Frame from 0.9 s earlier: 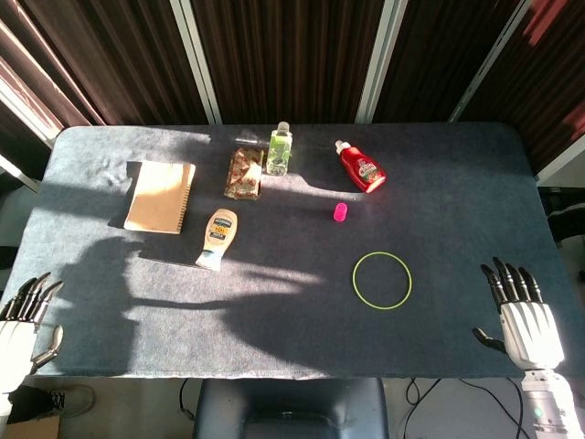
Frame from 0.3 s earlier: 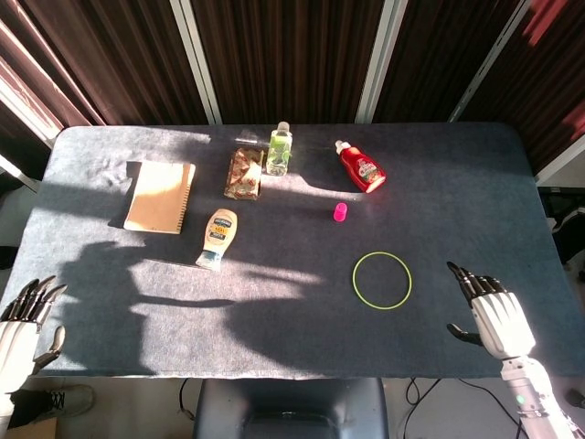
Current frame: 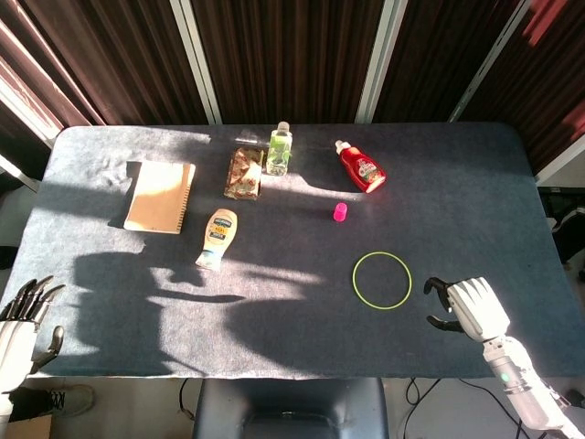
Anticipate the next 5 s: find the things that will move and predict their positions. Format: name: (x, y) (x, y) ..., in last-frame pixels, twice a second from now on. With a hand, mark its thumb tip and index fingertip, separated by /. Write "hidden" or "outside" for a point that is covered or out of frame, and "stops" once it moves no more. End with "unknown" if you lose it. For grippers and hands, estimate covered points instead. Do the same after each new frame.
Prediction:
thin green ring: (382, 281) (382, 281) (382, 281) (382, 281) (381, 279) (396, 274) (402, 267) (381, 241) (356, 216) (336, 211) (324, 219)
left robot hand: (59, 327)/(64, 286) (58, 328)/(63, 289) (58, 330)/(65, 291) (59, 331)/(66, 292) (59, 331)/(67, 293) (60, 331)/(67, 293) (61, 331)/(68, 293) (61, 330)/(69, 292) stops
right robot hand: (428, 318)/(426, 292) (405, 313)/(403, 304) (395, 308)/(392, 302) (391, 307)/(388, 302) (391, 307)/(389, 302) (391, 301)/(392, 298) (388, 295)/(389, 291) (370, 269)/(371, 266) (346, 244)/(347, 240) (329, 241)/(331, 235) (330, 246)/(327, 236)

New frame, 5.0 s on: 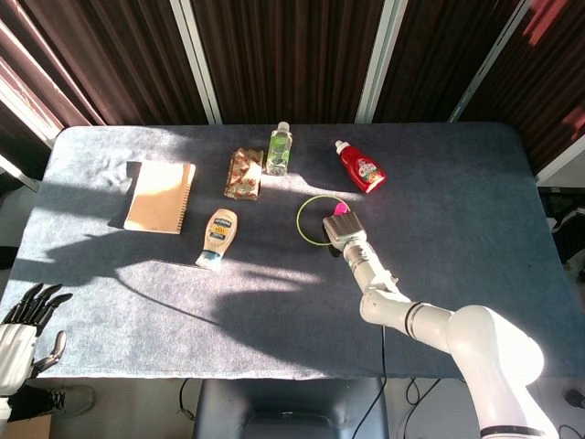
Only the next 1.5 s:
right robot hand: (330, 246)/(327, 236) (347, 271)/(331, 236) (378, 294)/(355, 241) (409, 307)/(387, 248)

